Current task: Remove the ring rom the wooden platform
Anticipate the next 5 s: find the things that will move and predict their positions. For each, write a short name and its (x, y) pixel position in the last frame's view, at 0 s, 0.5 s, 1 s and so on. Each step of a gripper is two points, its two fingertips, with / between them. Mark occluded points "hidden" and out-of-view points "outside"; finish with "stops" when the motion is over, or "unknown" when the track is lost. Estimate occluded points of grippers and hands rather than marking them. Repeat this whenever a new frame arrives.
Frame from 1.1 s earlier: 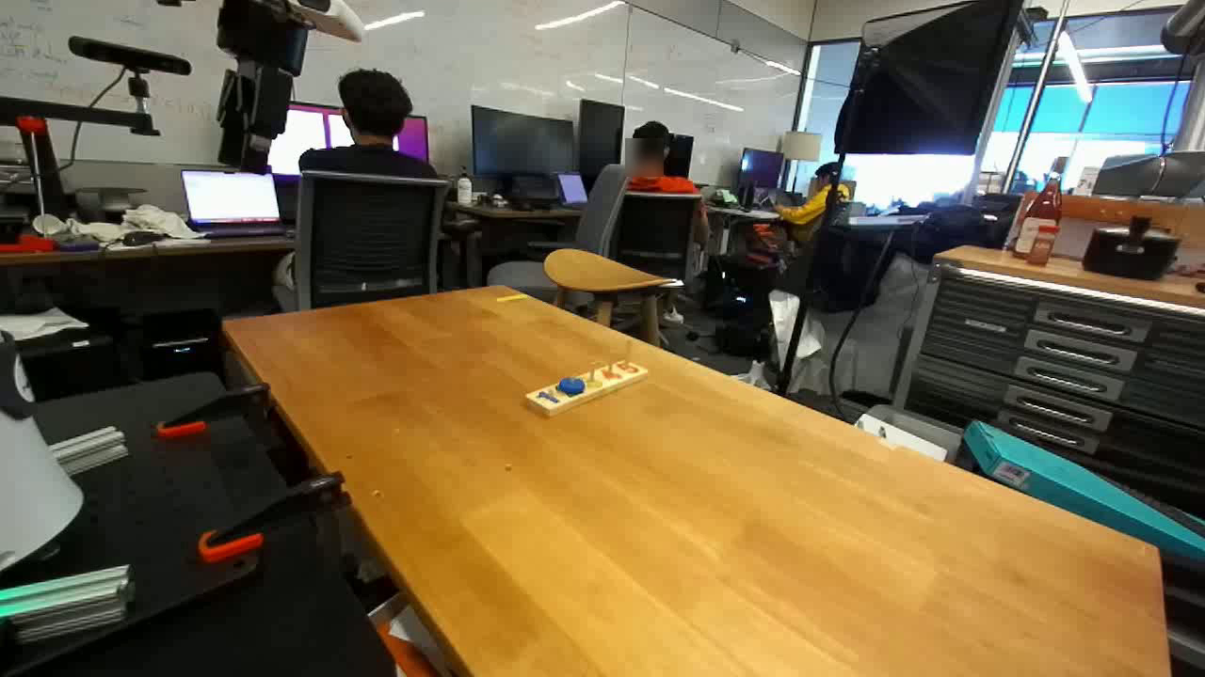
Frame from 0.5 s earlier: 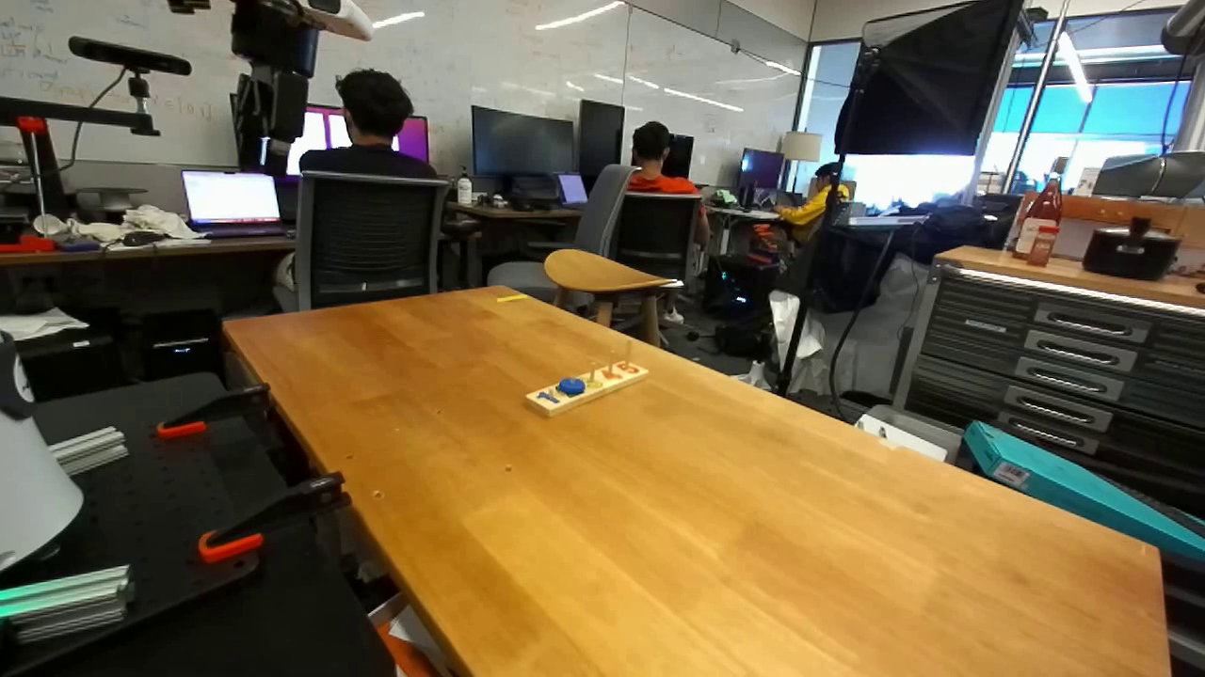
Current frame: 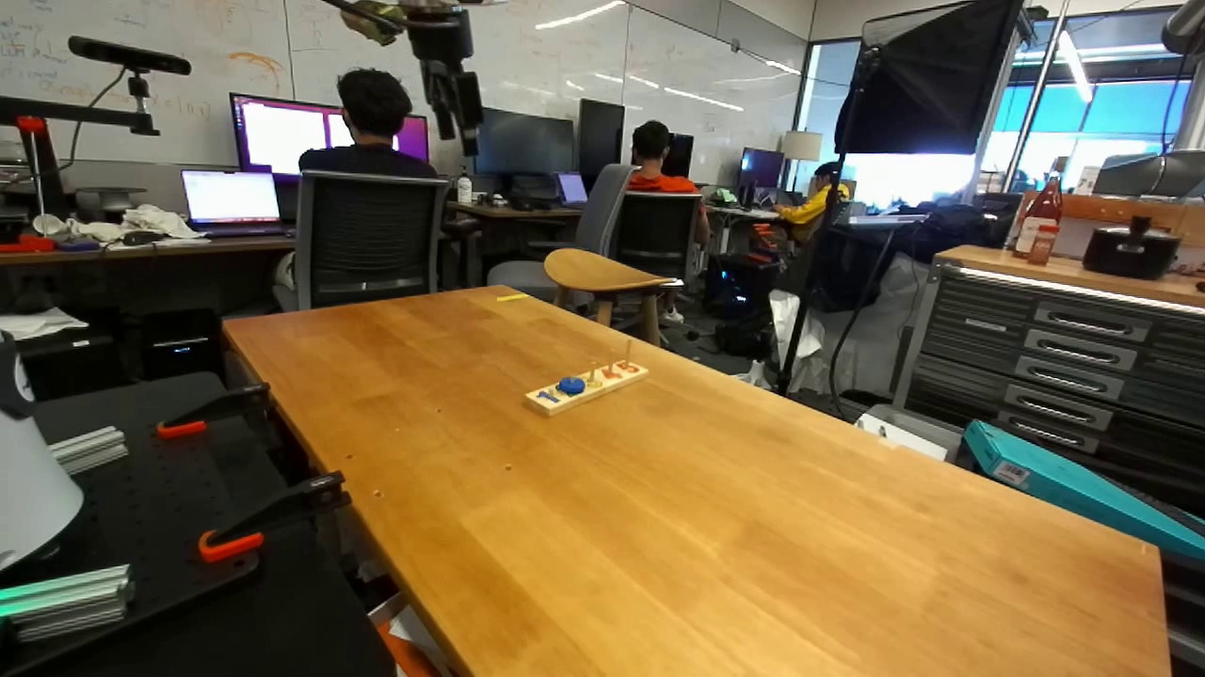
blue ring: (570, 385) (570, 385) (570, 385) (570, 385) (570, 385) (570, 385) (570, 385) (570, 385) (582, 388) (610, 395) (638, 402)
robot gripper: (446, 139)/(471, 156) (494, 173)/(517, 189) (543, 207)/(563, 222) (587, 244)/(606, 258) (584, 323)/(600, 339) (576, 347)/(587, 365) (567, 363)/(574, 382) (569, 376)/(575, 390) (581, 386)/(587, 398) (608, 393)/(614, 404) (635, 400)/(641, 411)

